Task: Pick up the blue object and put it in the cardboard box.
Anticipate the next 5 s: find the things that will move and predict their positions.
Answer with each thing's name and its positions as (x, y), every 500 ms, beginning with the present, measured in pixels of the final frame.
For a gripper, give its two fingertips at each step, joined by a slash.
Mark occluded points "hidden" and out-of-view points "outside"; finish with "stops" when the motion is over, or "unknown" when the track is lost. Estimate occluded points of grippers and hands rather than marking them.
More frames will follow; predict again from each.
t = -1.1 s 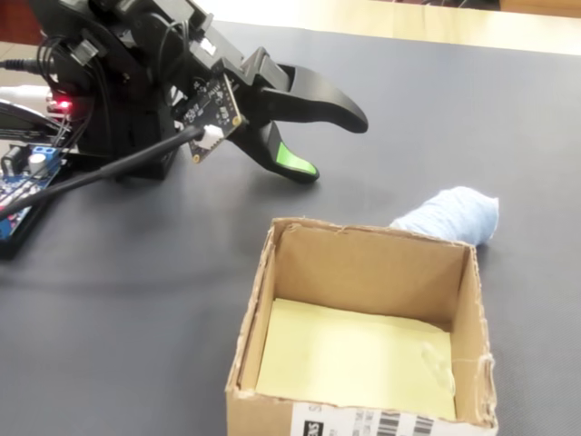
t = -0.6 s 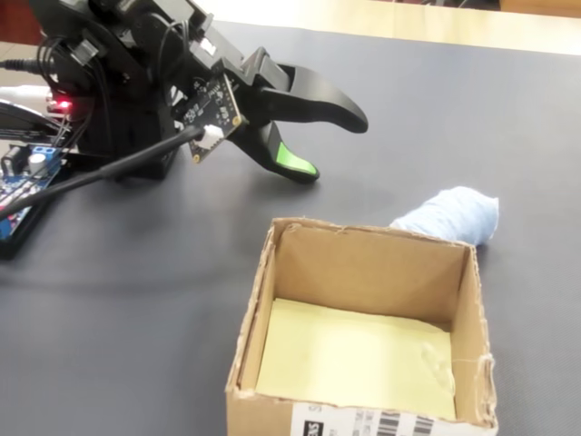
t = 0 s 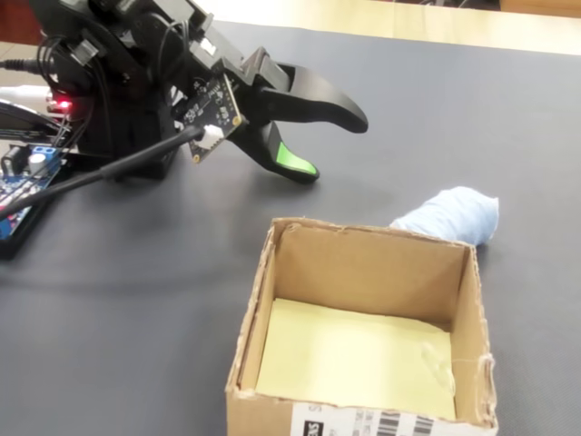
light blue thread spool: (446, 223) (446, 223) (446, 223) (446, 223) (446, 223) (446, 223) (446, 223) (448, 225) (452, 228) (457, 231) (473, 211)
black robot gripper: (315, 177)/(364, 128) (315, 177)/(364, 128) (315, 177)/(364, 128) (318, 176)/(366, 127) (325, 175)/(371, 125) (331, 171)/(374, 124) (355, 156)/(401, 110) (394, 151)/(448, 113) (414, 190)/(464, 171) (434, 229)/(480, 230) (452, 221)/(498, 213)

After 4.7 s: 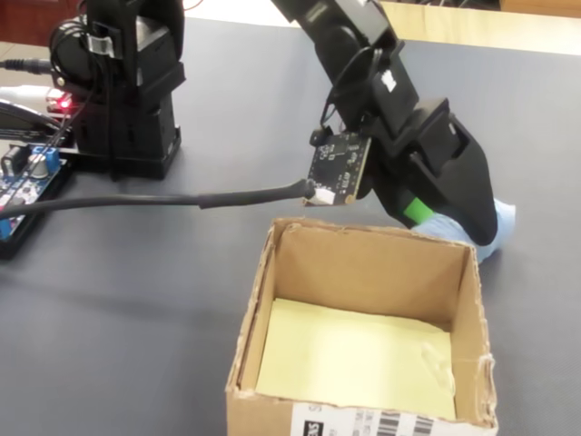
light blue thread spool: (464, 234) (479, 196) (454, 150) (357, 346) (335, 381) stops
black robot gripper: (444, 238)/(488, 242) (457, 209)/(505, 194) (434, 168)/(479, 136) (369, 232)/(401, 212) (421, 178)/(464, 115) (409, 140)/(450, 70) (364, 142)/(401, 78) (324, 169)/(370, 118) (317, 175)/(365, 127) stops

